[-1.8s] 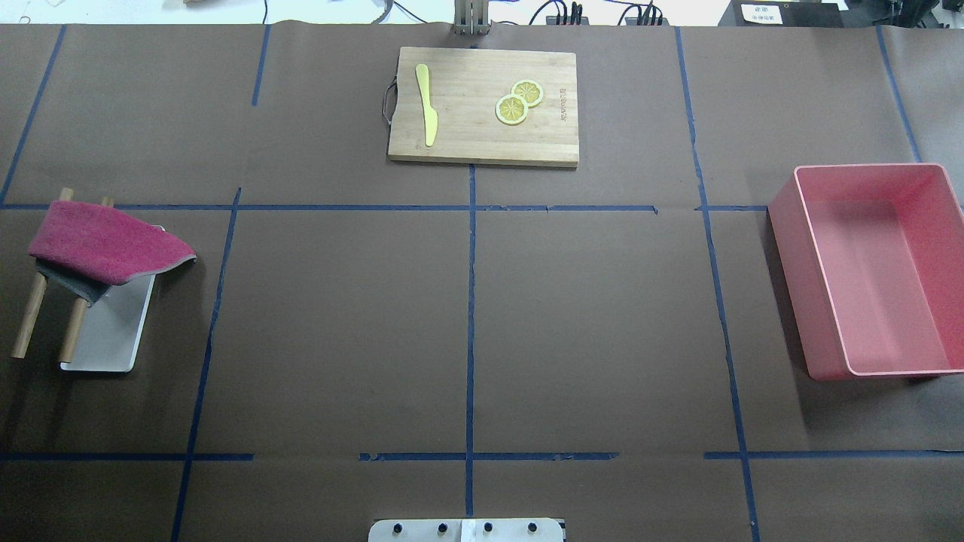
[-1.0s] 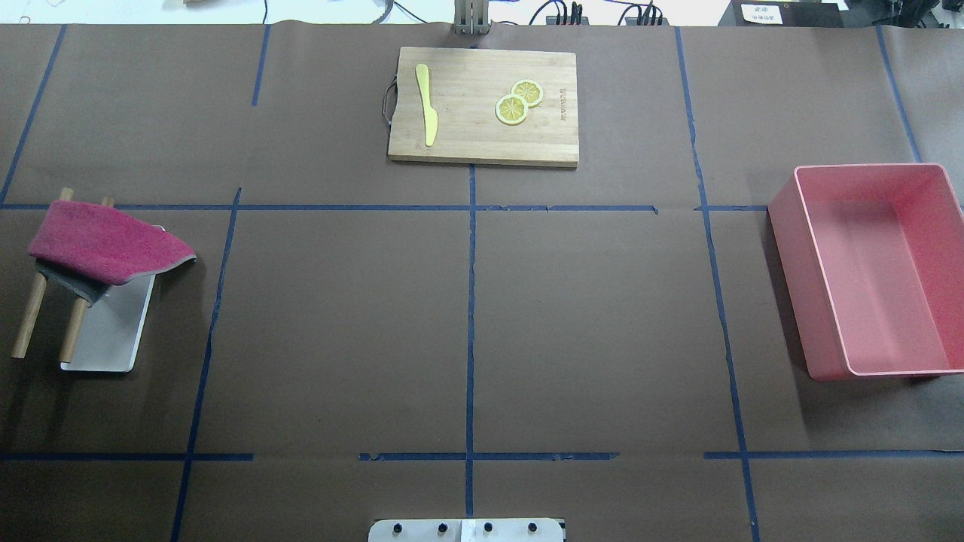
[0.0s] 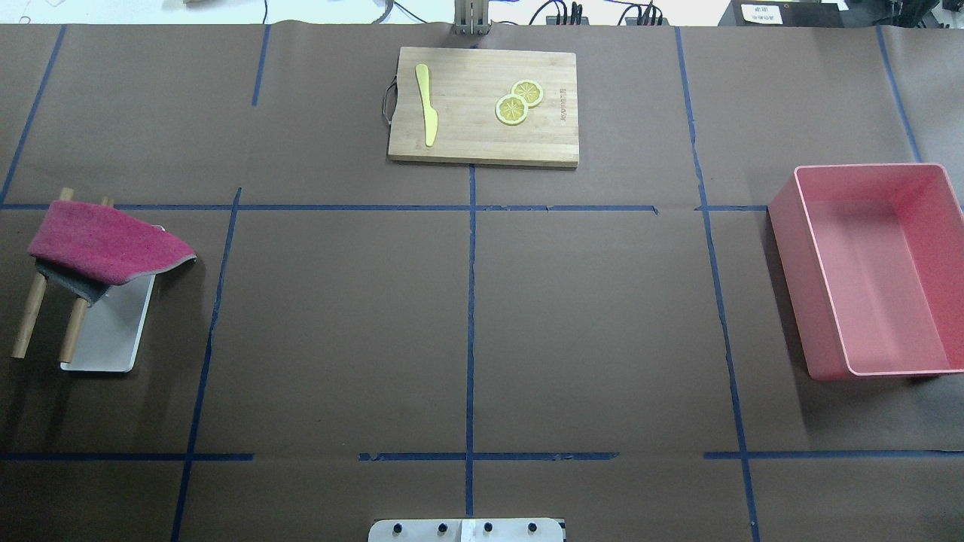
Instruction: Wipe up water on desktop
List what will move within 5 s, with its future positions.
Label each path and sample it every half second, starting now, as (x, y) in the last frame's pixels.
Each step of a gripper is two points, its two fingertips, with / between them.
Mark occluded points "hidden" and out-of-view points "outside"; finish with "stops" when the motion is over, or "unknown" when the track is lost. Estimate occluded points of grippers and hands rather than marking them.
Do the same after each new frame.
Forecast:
pink and grey cloth: (102, 247) (102, 247) (102, 247) (102, 247) (103, 247) (104, 247) (98, 236) (93, 208) (196, 211) (328, 240) (423, 251)
robot's left gripper: outside outside outside/(42, 237) (2, 250)/(58, 257) (19, 255)/(57, 261) (30, 255)/(57, 260) (38, 239)/(41, 240) (33, 216)/(36, 216) (130, 198)/(133, 198) (313, 256)/(316, 256) (407, 244)/(410, 243)
robot's right gripper: outside outside outside outside outside outside outside outside outside (960, 221)/outside (823, 205)/(869, 201)

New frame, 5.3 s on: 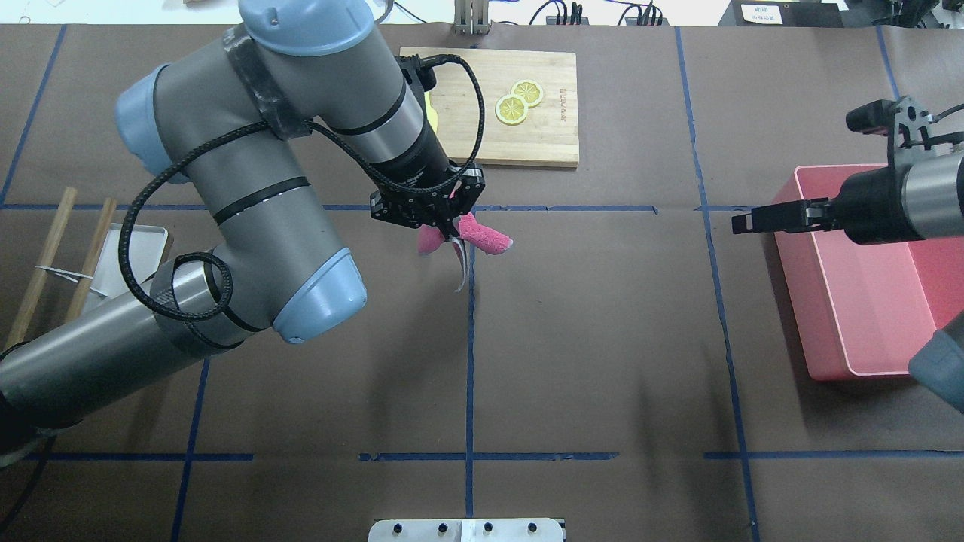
pink and grey cloth: (462, 239) (502, 252) (537, 260) (550, 269) (557, 278) (563, 288) (566, 299) (568, 306) (566, 307) (565, 301) (571, 289)
robot's left gripper: (451, 232)/(454, 231) (506, 251)/(509, 250) (545, 249)/(547, 247) (554, 252)/(557, 250) (564, 263)/(567, 261) (568, 271)/(571, 269) (575, 285)/(578, 283) (579, 295)/(582, 293) (581, 296)/(584, 294) (581, 298)/(592, 291) (554, 279)/(601, 246)
robot's right gripper: (731, 226)/(778, 223) (640, 246)/(689, 236) (588, 271)/(640, 250) (570, 297)/(622, 263) (554, 312)/(608, 275) (547, 319)/(599, 282) (547, 317)/(597, 282) (547, 316)/(596, 283) (558, 307)/(577, 294) (565, 304)/(570, 301) (571, 302)/(576, 299)

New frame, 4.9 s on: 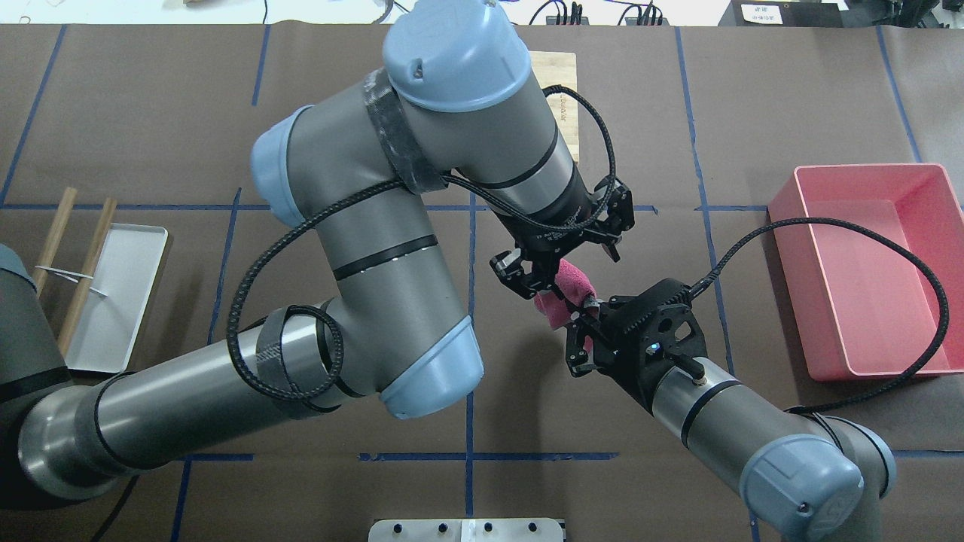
pink and grey cloth: (565, 292) (597, 275) (660, 284) (649, 319) (586, 351) (553, 349) (586, 340) (605, 348) (567, 352) (603, 352) (686, 351)
robot's left gripper: (564, 287)/(603, 260) (449, 239)/(516, 197) (326, 189)/(391, 163) (238, 179)/(303, 163) (224, 181)/(288, 164) (218, 178)/(283, 161) (217, 176)/(281, 160) (204, 172)/(268, 154) (185, 170)/(250, 153) stops
robot's right gripper: (569, 303)/(574, 300) (600, 293)/(605, 291) (666, 274)/(671, 273) (687, 305)/(692, 304) (573, 323)/(578, 323) (530, 325)/(535, 326) (630, 307)/(634, 308) (631, 319)/(636, 319) (537, 332)/(542, 332) (579, 326)/(584, 326) (693, 331)/(698, 331)

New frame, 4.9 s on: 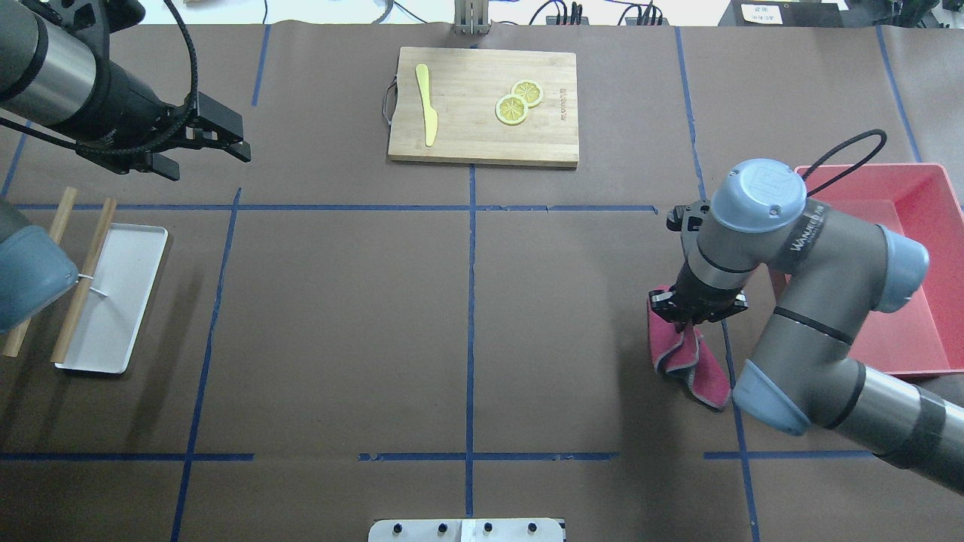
pink and grey cloth: (687, 351) (682, 349) (591, 350) (603, 344) (697, 278) (853, 248) (941, 254) (901, 266) (878, 273) stops
robot's left gripper: (182, 172)/(247, 154) (182, 171)/(247, 154) (182, 172)/(247, 154) (181, 172)/(246, 155) (180, 173)/(244, 156) (178, 175)/(243, 157) (176, 173)/(241, 156) (175, 172)/(240, 155) (96, 168)/(162, 166) outside outside
robot's right gripper: (675, 329)/(680, 329) (676, 330)/(681, 330) (562, 320)/(567, 320) (582, 320)/(587, 321) (694, 256)/(700, 257) (885, 218)/(891, 218) (956, 230)/(961, 230) (931, 240)/(959, 238) (962, 208)/outside outside outside

